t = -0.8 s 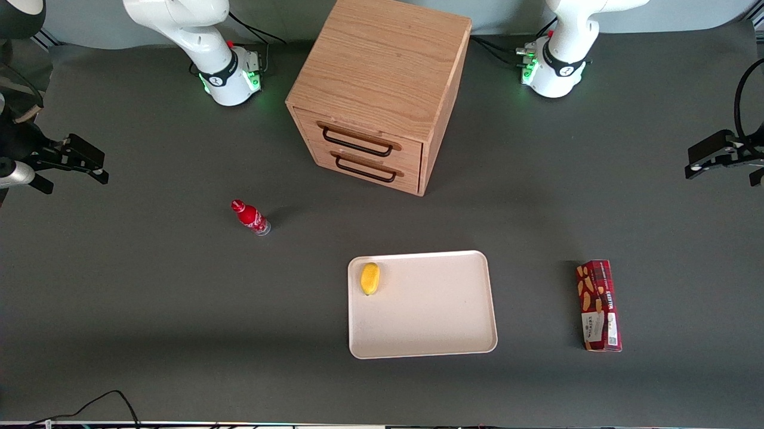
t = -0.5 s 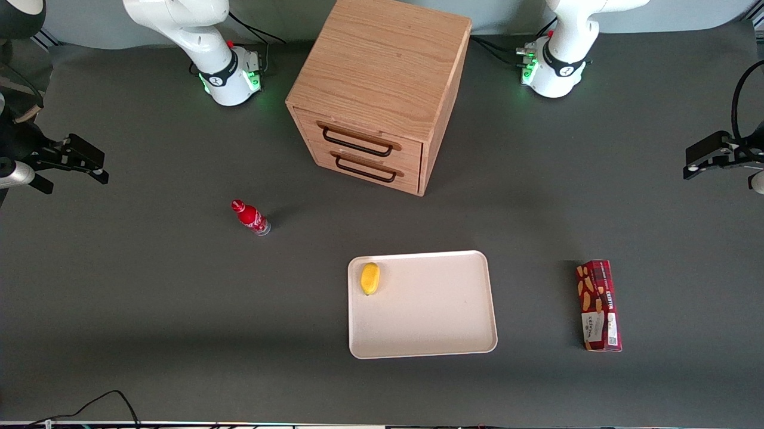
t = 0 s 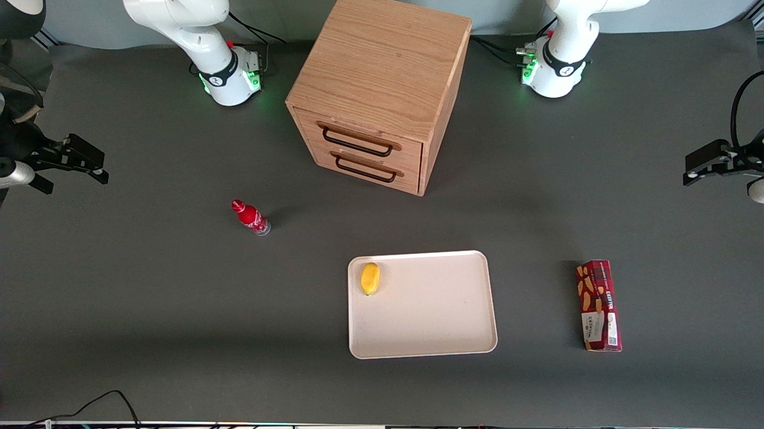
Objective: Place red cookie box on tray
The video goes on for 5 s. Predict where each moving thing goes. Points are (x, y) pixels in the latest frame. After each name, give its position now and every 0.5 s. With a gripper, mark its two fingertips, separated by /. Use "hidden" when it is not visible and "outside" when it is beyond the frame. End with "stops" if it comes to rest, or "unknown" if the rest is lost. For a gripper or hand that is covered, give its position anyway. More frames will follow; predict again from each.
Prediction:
red cookie box: (598, 305) (598, 305) (598, 305) (598, 305) (601, 307) (634, 265) (546, 234) (483, 268) (472, 289) stops
gripper: (685, 184)/(744, 193) (657, 283)/(709, 291) (604, 331)/(645, 335) (588, 330)/(621, 334) (601, 334)/(612, 335) (649, 303)/(664, 304) (543, 264)/(558, 264) (481, 300)/(493, 301) (468, 315)/(478, 315) (464, 318)/(483, 319) (470, 304)/(509, 305)

